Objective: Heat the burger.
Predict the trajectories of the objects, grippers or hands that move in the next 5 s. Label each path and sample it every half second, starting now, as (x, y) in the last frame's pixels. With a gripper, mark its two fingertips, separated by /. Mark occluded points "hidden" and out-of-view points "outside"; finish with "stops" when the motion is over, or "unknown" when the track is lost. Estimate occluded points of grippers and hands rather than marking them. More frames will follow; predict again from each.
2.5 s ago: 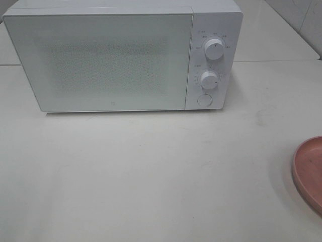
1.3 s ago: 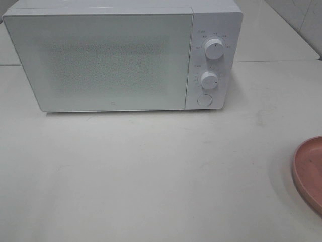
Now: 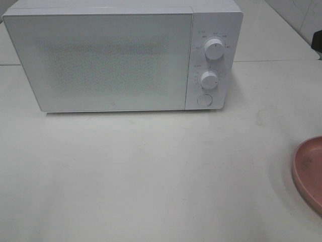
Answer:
black robot gripper: outside outside outside (235, 79)/(240, 77) (218, 104)/(222, 102) (218, 106)/(222, 105) (226, 104)/(228, 107) (235, 108)/(236, 113) (222, 108)/(223, 113) (209, 108)/(209, 112) (206, 104)/(206, 108)

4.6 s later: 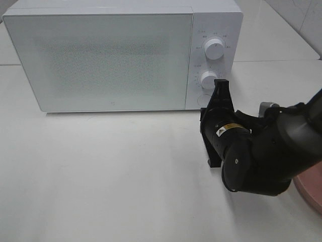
white microwave door: (104, 63) (104, 63) (104, 63) (104, 63) (104, 63) (104, 65) (89, 81) (65, 107) (58, 111) stops
black robot gripper: (207, 108)/(207, 112) (206, 103)/(206, 107) (205, 101)/(205, 105) (205, 100)/(205, 104) (205, 99)/(204, 103) (204, 99)/(204, 103) (204, 98)/(204, 102) (204, 98)/(203, 102) (204, 98)/(204, 102) (202, 102)/(204, 105) (201, 122)/(205, 121)

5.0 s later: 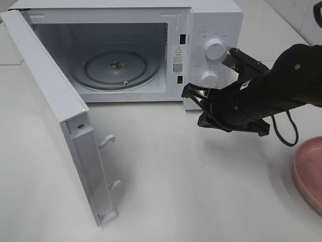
pink plate: (321, 178) (321, 178) (321, 178) (321, 178) (321, 178) (321, 178) (321, 178) (321, 178) (321, 177) (321, 173) (321, 166)
black robot gripper: (201, 122)/(205, 121) (237, 145)/(245, 142) (265, 165)/(286, 156) (281, 165)/(314, 154) (275, 187)/(316, 174) (272, 191)/(315, 180) (280, 192)/(312, 183) (287, 193)/(309, 186) (298, 193)/(308, 187) (306, 193)/(313, 187) (311, 188)/(317, 182)

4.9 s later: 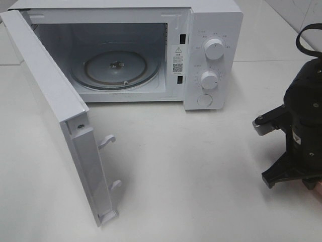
pink plate: (321, 166) hidden hidden hidden (310, 141) (283, 135) (256, 130) (236, 133) (214, 126) (181, 128) (175, 121)
burger: hidden hidden hidden hidden (321, 119) (288, 112) (256, 106) (232, 106) (203, 100) (166, 103) (163, 97)
black robot gripper: (310, 189)/(317, 183) (312, 185)/(318, 179) (311, 179)/(316, 173) (305, 172)/(309, 166) (299, 164)/(302, 158) (281, 161)/(283, 155) (263, 158)/(265, 151) (250, 160)/(252, 153) (233, 153)/(236, 145) (213, 156)/(216, 149) (212, 143)/(215, 136)

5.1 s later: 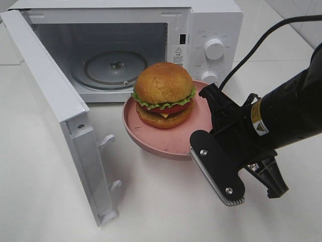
pink plate: (175, 119) (177, 107) (169, 104) (144, 96) (125, 87) (115, 77) (114, 72) (114, 67) (115, 65) (119, 65) (118, 66)
burger: (164, 95) (167, 83) (158, 81) (135, 73) (118, 65) (109, 55) (107, 52) (106, 48) (107, 46) (113, 47) (113, 48)
black robot gripper: (212, 140)/(215, 133) (216, 123)/(219, 116) (208, 119)/(212, 112) (180, 109)/(183, 102) (155, 99)/(158, 93) (141, 89)/(143, 82) (136, 85)/(138, 79) (132, 82)/(133, 75) (129, 80)/(131, 74) (131, 81)/(132, 74) (128, 84)/(129, 68)

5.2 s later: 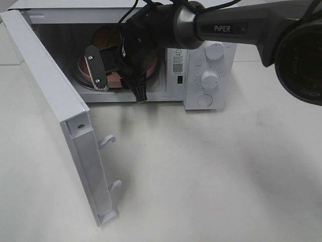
black robot gripper: (127, 86)/(128, 65) (134, 89)/(133, 60) (140, 92)/(139, 56) (147, 96)/(144, 51) (168, 93)/(168, 43) (190, 94)/(192, 43) (242, 115)/(265, 103) (269, 128)/(299, 117) outside outside outside

